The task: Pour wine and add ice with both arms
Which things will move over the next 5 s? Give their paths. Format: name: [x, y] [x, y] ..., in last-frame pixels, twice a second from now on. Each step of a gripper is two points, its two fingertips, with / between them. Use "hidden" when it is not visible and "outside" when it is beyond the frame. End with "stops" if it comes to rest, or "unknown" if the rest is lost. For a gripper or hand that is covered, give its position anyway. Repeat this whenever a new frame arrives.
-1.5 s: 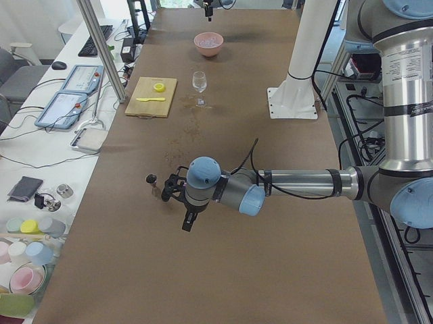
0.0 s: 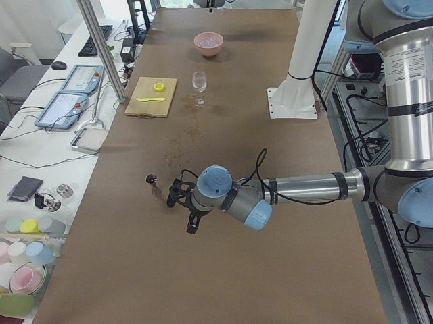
robot's left gripper: [190, 226]/[197, 203] [190, 226]/[197, 203] [186, 219]/[195, 197] [183, 209]/[193, 187] [168, 194]/[177, 172] [162, 190]/[171, 169] [159, 186]/[168, 166] [160, 185]/[170, 167] [156, 187]/[166, 171] [159, 188]/[166, 172] [155, 191]/[161, 175]

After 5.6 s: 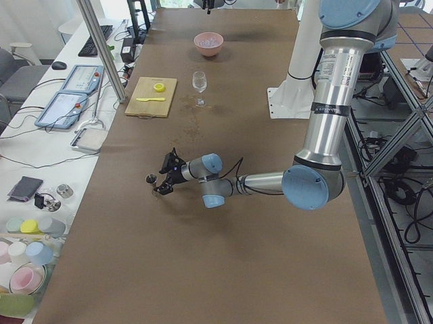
steel jigger: [153, 185] [153, 185] [153, 185] [153, 185] [152, 182] [149, 172] [156, 150] [167, 122] [179, 94] [183, 86] [186, 82]
robot's left gripper: [155, 189]/[160, 174] [151, 193]/[155, 178] [147, 194]/[151, 178] [146, 195]/[150, 180] [146, 191]/[148, 183] [145, 181]/[146, 177] [142, 153]/[144, 148] [153, 121]/[155, 116] [172, 96]/[174, 93] [182, 83]/[185, 82] [182, 77]/[185, 78]

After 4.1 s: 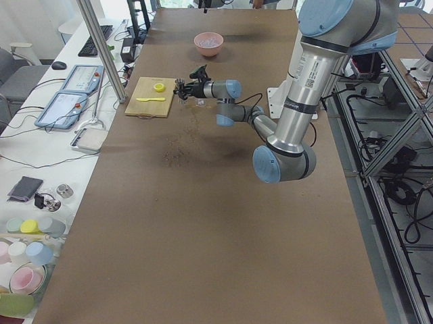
steel jigger: [181, 90] [183, 86] [186, 81] [189, 76] [190, 77] [192, 78] [194, 78] [194, 77] [194, 76] [192, 80] [183, 93]
robot's left gripper: [174, 93]/[176, 90] [182, 82]/[185, 81] [182, 77]/[185, 78] [182, 76]/[185, 78] [187, 77]/[190, 79] [188, 78]/[191, 80] [188, 78]/[190, 81] [188, 75]/[191, 79] [188, 75]/[191, 79] [187, 71]/[190, 75] [177, 90]/[180, 91]

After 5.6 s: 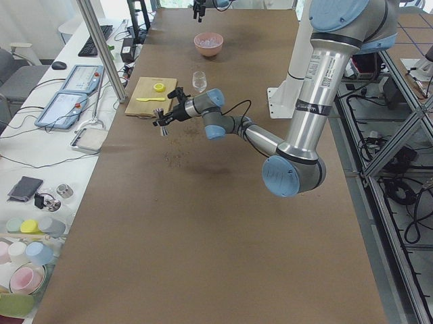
steel jigger: [161, 122] [151, 144] [141, 167] [140, 175] [144, 179] [148, 181] stops
robot's left gripper: [153, 126]/[156, 123] [144, 156]/[146, 151] [137, 173]/[139, 168] [135, 183]/[137, 178] [139, 183]/[141, 178] [142, 185]/[144, 177] [150, 187]/[155, 172] [168, 196]/[173, 179] [185, 201]/[189, 183] [189, 197]/[190, 177] [189, 196]/[190, 176]
robot's right gripper: [199, 25]/[195, 21] [200, 35]/[197, 30] [204, 39]/[201, 34] [204, 39]/[202, 33] [204, 38]/[201, 33] [204, 38]/[201, 32] [204, 38]/[201, 32] [204, 38]/[201, 33] [207, 43]/[205, 37] [211, 45]/[208, 40] [210, 45]/[209, 43]

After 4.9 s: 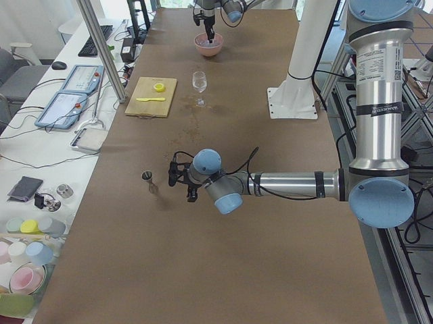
clear ice cube: [204, 43] [204, 43] [204, 43] [204, 43] [204, 43] [204, 43] [204, 43] [204, 43] [203, 41] [202, 39] [205, 52]
robot's right gripper: [210, 45]/[209, 42] [208, 43]/[208, 43] [204, 39]/[204, 39] [205, 41]/[204, 38] [205, 43]/[205, 37] [204, 45]/[207, 39] [203, 46]/[205, 41] [203, 46]/[205, 43] [201, 44]/[202, 42] [201, 42]/[202, 40] [204, 55]/[205, 54]

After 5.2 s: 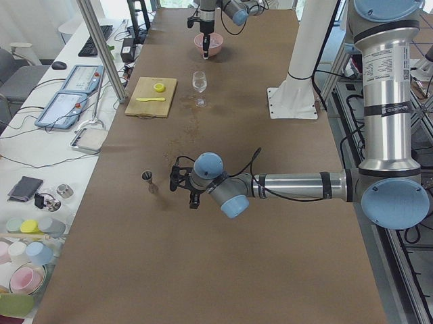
clear ice cube: [206, 57] [203, 62] [200, 67] [196, 71] [198, 78] [199, 84] stops
robot's left gripper: [191, 203]/[194, 182] [185, 214]/[191, 193] [182, 212]/[189, 192] [182, 213]/[189, 193] [183, 215]/[190, 194] [187, 215]/[193, 195] [191, 219]/[196, 198] [193, 221]/[198, 199] [191, 231]/[198, 208] [192, 234]/[199, 211] [194, 233]/[201, 210]
robot's right gripper: [204, 59]/[204, 58] [199, 68]/[200, 66] [195, 71]/[196, 70] [194, 74]/[195, 70] [197, 60]/[199, 53] [200, 32]/[198, 26] [202, 14]/[199, 8] [205, 10]/[201, 5] [205, 10]/[202, 5] [206, 9]/[202, 4] [209, 10]/[205, 5]

